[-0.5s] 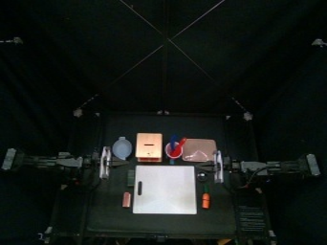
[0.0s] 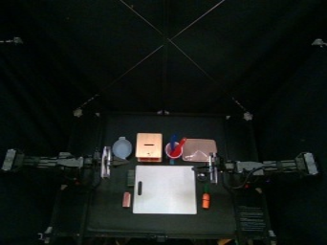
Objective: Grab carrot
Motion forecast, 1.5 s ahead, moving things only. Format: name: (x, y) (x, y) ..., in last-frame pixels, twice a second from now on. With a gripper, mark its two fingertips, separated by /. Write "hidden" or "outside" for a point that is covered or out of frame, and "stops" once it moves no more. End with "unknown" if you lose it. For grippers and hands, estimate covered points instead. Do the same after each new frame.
right gripper: (192, 168)/(192, 170) (207, 169)/(208, 171) (216, 177)/(217, 179) (210, 183)/(211, 186)

